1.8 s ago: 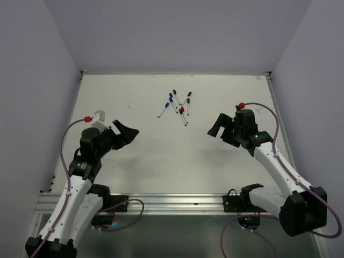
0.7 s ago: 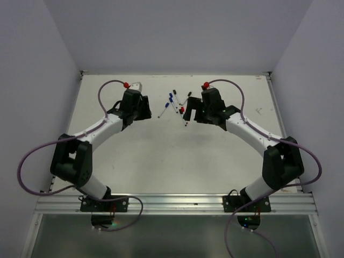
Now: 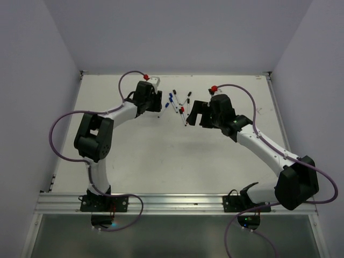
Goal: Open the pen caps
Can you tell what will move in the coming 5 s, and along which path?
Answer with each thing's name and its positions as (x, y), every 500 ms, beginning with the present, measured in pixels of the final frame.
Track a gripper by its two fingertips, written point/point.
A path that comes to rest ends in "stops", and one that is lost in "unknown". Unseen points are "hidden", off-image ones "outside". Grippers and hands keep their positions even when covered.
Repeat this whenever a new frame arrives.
white pen body: (162, 111) (162, 111) (162, 111) (164, 119) (167, 133) (174, 140) (178, 141) (179, 142) (178, 142) (178, 145) (174, 156)
blue pen cap: (167, 105) (167, 105) (166, 104) (168, 111) (172, 124) (179, 131) (183, 132) (183, 133) (182, 132) (182, 135) (187, 132)
robot's left gripper: (153, 106)/(161, 107) (156, 109)/(164, 110) (158, 112)/(164, 113) (158, 115)/(158, 115) (166, 135)/(166, 135) (174, 144)/(174, 144) (178, 142)/(178, 142) (176, 142)/(180, 144) (174, 141)/(183, 144) (183, 147)/(183, 148) (179, 161)/(179, 162)
robot's right gripper: (188, 119)/(204, 121) (187, 120)/(204, 122) (188, 122)/(204, 124) (191, 123)/(208, 126) (182, 127)/(194, 129) (178, 126)/(186, 127) (177, 128)/(183, 130) (177, 129)/(179, 129) (177, 129)/(178, 129) (177, 130)/(178, 130) (182, 128)/(182, 128)

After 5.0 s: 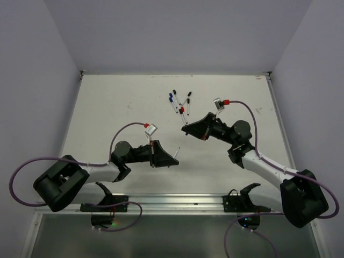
white pen body: (174, 157) (160, 135) hidden hidden hidden hidden hidden hidden (160, 136) stops
blue pen cap: (188, 132) (200, 130) (210, 141) (214, 147) (219, 145) (210, 144) (208, 144) stops
robot's left gripper: (178, 162)/(178, 162) (163, 138)/(164, 138) (146, 147)/(147, 147) (148, 147)/(148, 147) (146, 144)/(146, 144) (154, 141)/(155, 141) (158, 137)/(160, 137) (160, 135)/(163, 135) (155, 137)/(162, 136) (146, 141)/(157, 141) (158, 121)/(171, 122)
robot's right gripper: (182, 128)/(182, 127) (197, 127)/(198, 127) (212, 143)/(214, 143) (213, 146)/(215, 146) (217, 144)/(219, 144) (209, 143)/(211, 143) (205, 142)/(209, 142) (204, 142)/(209, 142) (201, 142)/(210, 141) (199, 134)/(217, 132) (202, 127)/(220, 126)

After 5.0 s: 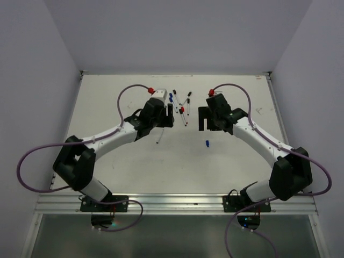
robot's left gripper: (160, 118)/(173, 119) (168, 103)/(177, 103) (166, 106)/(174, 105) (167, 106)/(176, 106) (169, 108)/(178, 108) (168, 109)/(178, 109) (166, 108)/(175, 108) (167, 108)/(176, 107) (164, 107)/(173, 107) stops
robot's right gripper: (202, 127)/(220, 126) (198, 115)/(215, 115) (200, 115)/(217, 115) (201, 115)/(218, 116) (201, 116)/(219, 117) stops

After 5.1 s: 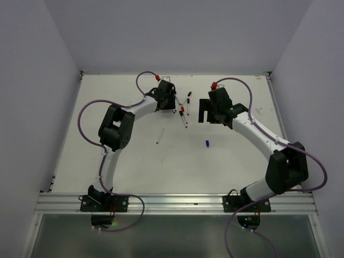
white pen with blue cap: (172, 105) (172, 104) (170, 104) hidden (168, 119) (175, 125) (176, 126) (176, 127) (176, 127) (179, 127) (182, 125)
robot's left gripper: (164, 107)/(173, 106) (165, 105)/(174, 105) (164, 106)/(171, 106) (162, 110)/(162, 110) (167, 120)/(167, 120) (174, 129)/(174, 129) (176, 129)/(176, 129) (174, 129)/(178, 131) (177, 130)/(178, 131) (183, 133)/(183, 133) (186, 124)/(186, 124)
robot's right gripper: (201, 119)/(220, 119) (201, 119)/(220, 119) (202, 119)/(220, 119) (201, 119)/(219, 119) (185, 117)/(198, 118) (177, 116)/(185, 117) (176, 116)/(181, 117) (176, 117)/(177, 117) (174, 116)/(176, 117) (178, 116)/(178, 116) (183, 107)/(184, 107)

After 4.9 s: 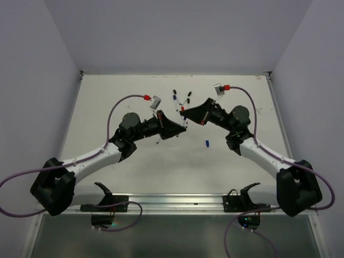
white pen with blue cap: (182, 125) (180, 127) (180, 131) (179, 135) (177, 133) (176, 129) (175, 128) (176, 126) (178, 124) (178, 123) (174, 124)
robot's left gripper: (185, 128)/(185, 128) (179, 127)/(179, 127) (180, 133)/(180, 134) (179, 138)/(179, 138) (176, 134)/(176, 135) (175, 131)/(175, 131) (175, 128)/(175, 129) (176, 128)/(176, 129) (182, 123)/(182, 123) (181, 127)/(181, 127) (173, 125)/(173, 125)
robot's right gripper: (181, 112)/(182, 111) (185, 114)/(187, 114) (184, 119)/(186, 120) (190, 106)/(195, 109) (180, 112)/(188, 116) (173, 113)/(177, 115) (171, 115)/(173, 116) (171, 114)/(172, 115) (168, 105)/(168, 105) (166, 110)/(165, 110) (170, 109)/(172, 109)

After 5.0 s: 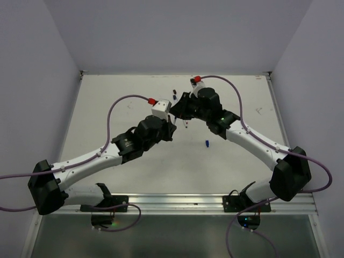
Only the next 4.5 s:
white pen with blue cap: (174, 124) (178, 123) (181, 128) (185, 126) (187, 129) (194, 142) (195, 128) (193, 124) (192, 120) (192, 119)
robot's left gripper: (173, 125)/(174, 126) (178, 124)/(178, 124) (182, 132)/(182, 132) (186, 130)/(186, 130) (187, 136)/(187, 136) (191, 145)/(191, 145) (191, 128)/(191, 128) (190, 125)/(190, 125) (188, 121)/(189, 121) (189, 121)/(189, 121)
robot's right gripper: (171, 110)/(173, 110) (178, 108)/(180, 109) (180, 115)/(182, 116) (185, 111)/(187, 112) (197, 105)/(198, 106) (200, 100)/(213, 106) (196, 106)/(205, 107) (196, 105)/(200, 105) (197, 104)/(199, 103) (195, 104)/(196, 104)

